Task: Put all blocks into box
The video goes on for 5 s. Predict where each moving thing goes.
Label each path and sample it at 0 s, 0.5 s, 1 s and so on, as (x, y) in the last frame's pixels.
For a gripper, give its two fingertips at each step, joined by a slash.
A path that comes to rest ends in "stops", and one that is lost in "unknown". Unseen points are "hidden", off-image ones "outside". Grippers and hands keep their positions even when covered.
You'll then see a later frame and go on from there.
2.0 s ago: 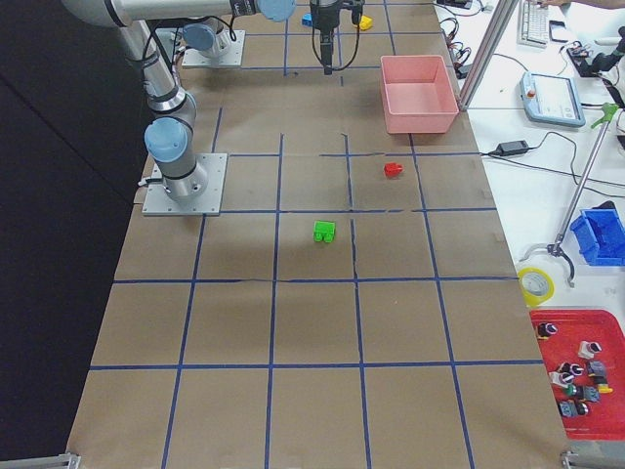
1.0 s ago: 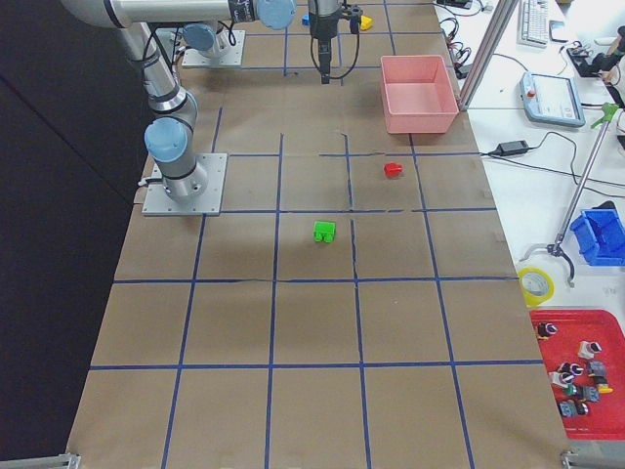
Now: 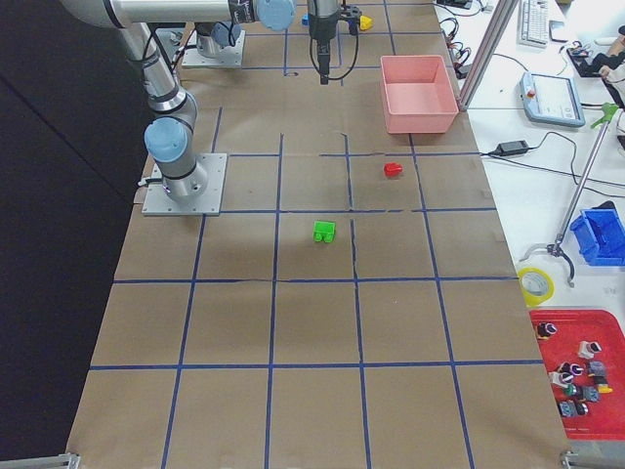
robot's left gripper: outside outside outside (328, 5)/(322, 15) (326, 17)/(320, 26) (322, 23)/(316, 31) (320, 23)/(313, 31) (318, 25)/(314, 31) (320, 22)/(316, 28) outside/(327, 0) outside
robot's right gripper: (325, 68)/(325, 85) (325, 69)/(325, 86) (328, 76)/(328, 93) (333, 109)/(338, 131) (339, 149)/(342, 172) (336, 172)/(336, 196) (335, 191)/(331, 216) (338, 212)/(335, 236) (328, 215)/(325, 239) (322, 222)/(318, 246) (321, 225)/(316, 249)

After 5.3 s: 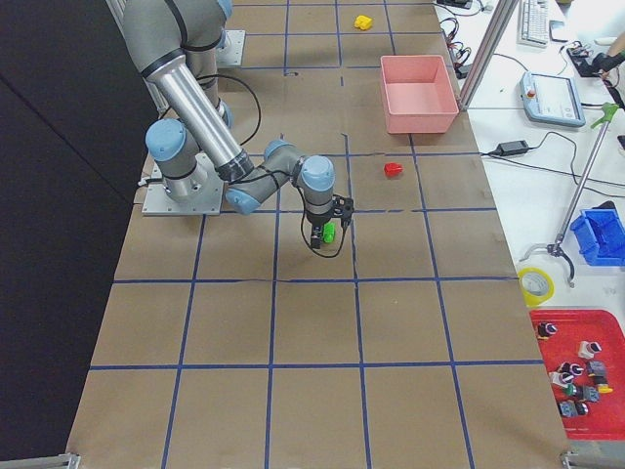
green block: (324, 232) (324, 232) (325, 230) (326, 226) (327, 222) (352, 172) (377, 123) (394, 101) (410, 79) (427, 58) (404, 90)
blue block: hidden hidden (411, 48) (411, 69) (410, 90) stops
robot's left gripper: outside (399, 16)/(404, 23) (413, 50)/(419, 57) (414, 67)/(419, 75) (415, 60)/(423, 72) (415, 30)/(423, 41) outside/(414, 11) outside outside outside (371, 11)/(362, 18)
robot's right gripper: (321, 224)/(316, 248) (322, 225)/(317, 248) (321, 228)/(318, 246) (323, 228)/(320, 244) (323, 219)/(320, 235) (339, 188)/(339, 204) (370, 124)/(373, 140) (402, 71)/(406, 86) (418, 58)/(423, 72) (416, 59)/(421, 74) (416, 54)/(422, 76)

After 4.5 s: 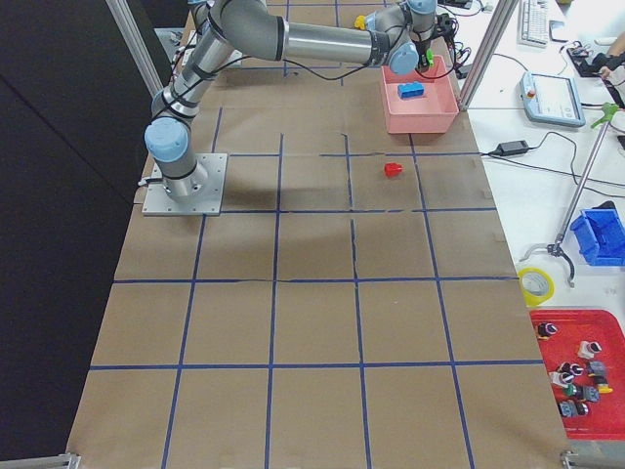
green block: (427, 58) (404, 90) (396, 101) stops
red block: (393, 169) (393, 169) (393, 169) (393, 169) (393, 169) (393, 169) (393, 169) (393, 169) (394, 168) (394, 161) (393, 144)
yellow block: (363, 22) (363, 22) (363, 22) (363, 22) (363, 22) hidden hidden hidden hidden (417, 58) (416, 68)
robot's left gripper: outside (371, 11)/(362, 18) (369, 19)/(359, 27) (368, 24)/(359, 32) (366, 28)/(359, 34) (369, 21)/(363, 27) outside outside (416, 26)/(421, 32) (418, 67)/(423, 74) (418, 63)/(425, 74)
robot's right gripper: (416, 59)/(421, 74) (416, 54)/(422, 76) (415, 65)/(422, 85) (399, 98)/(406, 119) (393, 132)/(399, 152) (390, 149)/(396, 169) (388, 155)/(393, 174) (385, 158)/(390, 178) (386, 163)/(390, 176) (388, 165)/(390, 173) (388, 154)/(390, 161)

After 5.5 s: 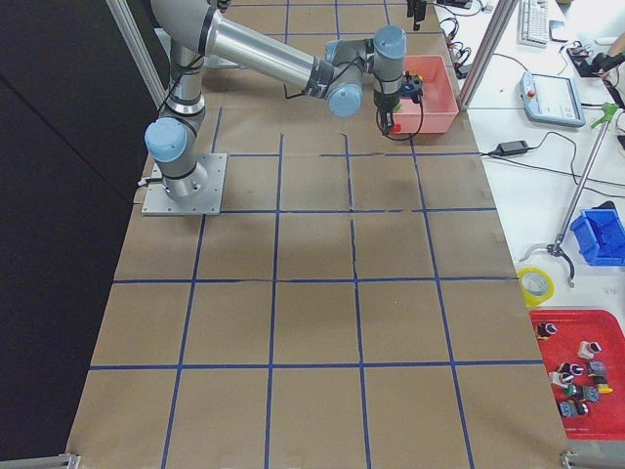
red block: (393, 128) (399, 92) (405, 68) (411, 71) (412, 95) (412, 104) stops
robot's left gripper: (409, 22)/(416, 34) outside outside outside stops
robot's right gripper: (384, 127)/(386, 134) (388, 78)/(387, 86) (401, 65)/(401, 73) (405, 65)/(405, 76) (407, 58)/(406, 80) (398, 63)/(401, 84) (366, 60)/(373, 79) (326, 61)/(331, 80) (319, 60)/(324, 79) (321, 65)/(323, 84) (322, 65)/(323, 85)

